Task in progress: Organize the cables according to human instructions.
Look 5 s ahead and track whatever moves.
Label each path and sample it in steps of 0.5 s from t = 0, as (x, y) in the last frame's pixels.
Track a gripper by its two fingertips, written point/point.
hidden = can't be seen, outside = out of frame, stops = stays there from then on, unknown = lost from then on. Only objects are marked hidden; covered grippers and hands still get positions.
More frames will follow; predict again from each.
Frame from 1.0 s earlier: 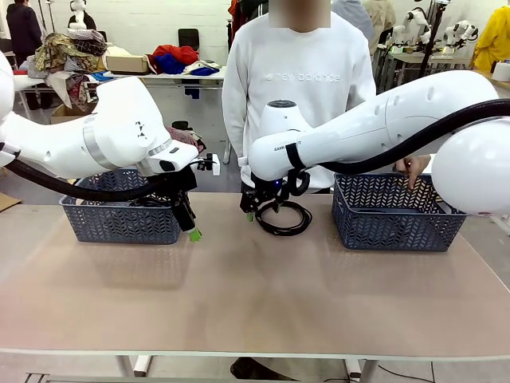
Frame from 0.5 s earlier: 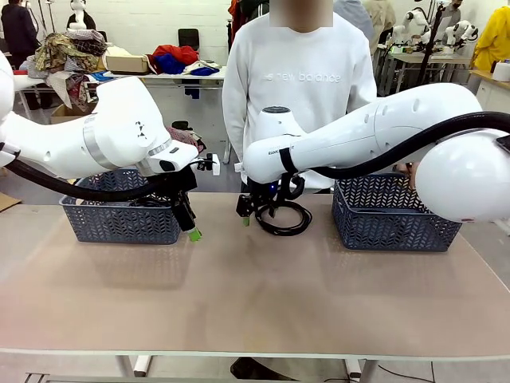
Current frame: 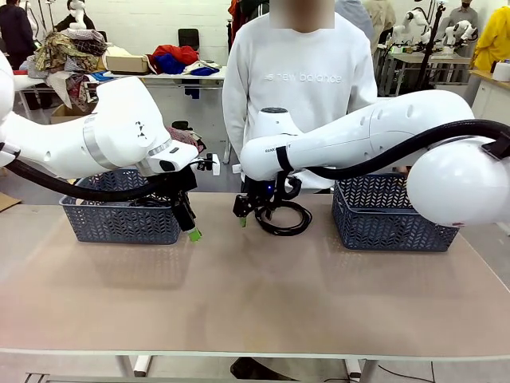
coiled black cable: (284, 218) (284, 218) (284, 218) (283, 218) (282, 219) (282, 211) (283, 202) (284, 193) (317, 169) (342, 164) (352, 163)
robot's right gripper: (269, 219)/(244, 224) (267, 219)/(243, 225) (265, 222)/(244, 227) (262, 223)/(247, 226) (257, 224)/(254, 225) (256, 224)/(253, 225) (254, 217)/(251, 218) (274, 205)/(272, 206) (312, 180)/(312, 181) (345, 175)/(345, 176) (345, 177)/(344, 179)

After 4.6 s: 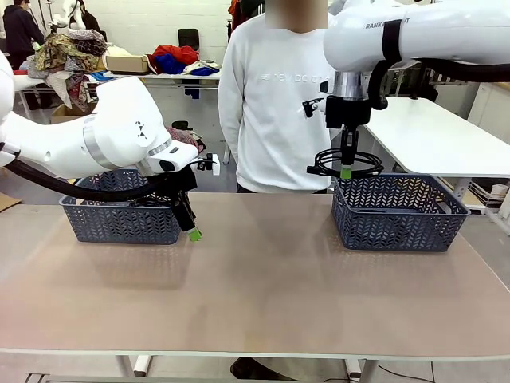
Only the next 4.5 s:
coiled black cable: (347, 164) (354, 163) (361, 163) (376, 168) (394, 176) (391, 180) (389, 191) (384, 221) stops
robot's right gripper: (346, 176)/(346, 177) (345, 177)/(345, 179) (355, 175)/(355, 177) (388, 185)/(388, 187) (397, 189)/(398, 191) (394, 187)/(395, 189) (394, 186)/(397, 192) (394, 181)/(398, 192) stops

